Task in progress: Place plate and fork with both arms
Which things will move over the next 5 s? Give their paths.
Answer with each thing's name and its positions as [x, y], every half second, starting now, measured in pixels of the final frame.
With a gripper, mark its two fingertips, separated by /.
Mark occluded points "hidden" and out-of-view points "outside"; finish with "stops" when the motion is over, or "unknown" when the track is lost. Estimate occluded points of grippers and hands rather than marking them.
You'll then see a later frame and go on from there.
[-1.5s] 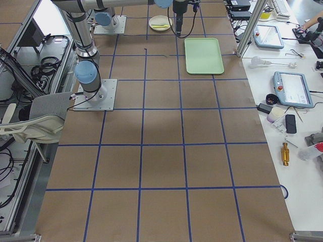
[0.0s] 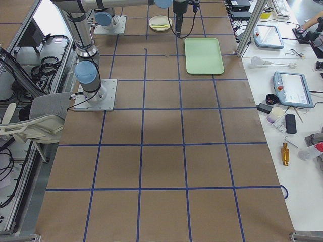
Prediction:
robot's left gripper: outside outside outside outside outside outside/[162, 4] [159, 8]/[160, 11] [158, 14]/[159, 16] [158, 16]/[159, 19] [158, 19]/[159, 20] [159, 19]/[159, 20]

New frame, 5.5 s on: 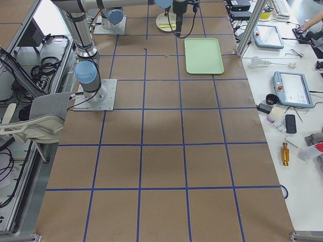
cream round plate: [168, 22] [177, 17] [190, 23] [200, 30] [201, 39] [202, 47] [203, 52] stops
yellow plastic fork: [167, 26] [177, 22] [190, 28] [200, 35] [201, 44] [202, 52] [202, 56] stops
pale green spoon: [166, 24] [176, 19] [188, 25] [199, 33] [199, 41] [200, 49] [201, 54] stops
robot's left gripper: [165, 16]/[165, 17] [173, 12]/[173, 12] [187, 12]/[187, 12] [198, 26]/[198, 26] [202, 40]/[202, 40] [201, 45]/[201, 45] [201, 41]/[201, 42] [198, 21]/[197, 25] outside/[186, 2] outside outside
robot's right gripper: [179, 27]/[178, 36] [179, 27]/[178, 36] [179, 27]/[178, 36] [179, 27]/[178, 36] [179, 27]/[178, 36] [179, 27]/[178, 36] [179, 28]/[178, 36] [179, 28]/[178, 36] [180, 27]/[179, 36] [182, 30]/[183, 39] [193, 41]/[194, 51]

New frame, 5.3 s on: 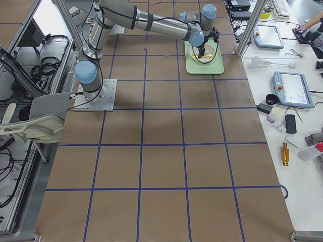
yellow plastic fork: [202, 56] [202, 56] [202, 56] [202, 56] [202, 56] [202, 56] [202, 56] [204, 55] [205, 54] [204, 60] [203, 65]
robot's right gripper: [198, 48]/[199, 57] [198, 50]/[201, 59] [198, 50]/[201, 57] [198, 54]/[200, 58] [198, 55]/[200, 59] [198, 56]/[200, 60] [198, 56]/[200, 60] [199, 57]/[199, 59] [202, 55]/[203, 57] [203, 62]/[204, 64] [199, 65]/[199, 68]

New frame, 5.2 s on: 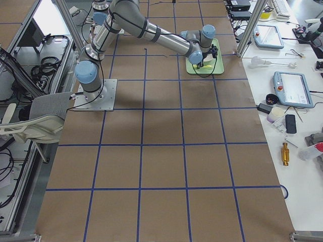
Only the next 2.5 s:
robot's right gripper: [198, 66]/[198, 68] [198, 63]/[199, 69] [197, 53]/[199, 63] [190, 41]/[192, 51] [184, 33]/[185, 43] [183, 31]/[184, 41]

